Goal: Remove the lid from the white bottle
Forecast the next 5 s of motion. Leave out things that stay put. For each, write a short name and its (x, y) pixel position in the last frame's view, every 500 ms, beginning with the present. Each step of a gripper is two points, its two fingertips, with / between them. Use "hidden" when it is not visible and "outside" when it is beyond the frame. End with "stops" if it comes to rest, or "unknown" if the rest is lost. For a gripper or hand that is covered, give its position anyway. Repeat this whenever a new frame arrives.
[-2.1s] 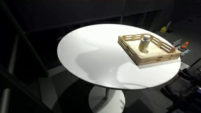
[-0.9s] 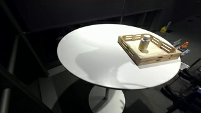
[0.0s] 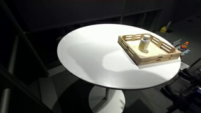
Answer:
gripper: outside outside (179, 1)/(168, 1) (173, 9)/(161, 10) (169, 13)/(158, 14) (160, 25)/(149, 27) (156, 32)/(146, 34) (153, 34)/(143, 36) (150, 36)/(141, 38) (148, 36)/(141, 38) (147, 37)/(142, 38)

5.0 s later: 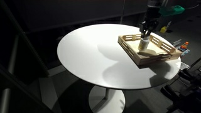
white bottle lid: (146, 37) (146, 36) (146, 36) (146, 36) (146, 35) (145, 36) (144, 37) (143, 39) (146, 44) (145, 47) (143, 53)
gripper: (147, 37)/(142, 38) (147, 37)/(143, 38) (147, 36)/(143, 37) (147, 34)/(144, 37) (146, 34)/(145, 37) (146, 32)/(145, 35) (144, 32)/(143, 35) (144, 38)/(142, 41) (147, 44)/(145, 47) (147, 44)/(144, 47) (154, 34)/(147, 38)

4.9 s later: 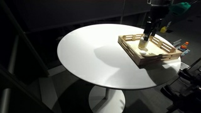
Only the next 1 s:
gripper: (152, 36)/(146, 41) (167, 18)/(155, 20) outside

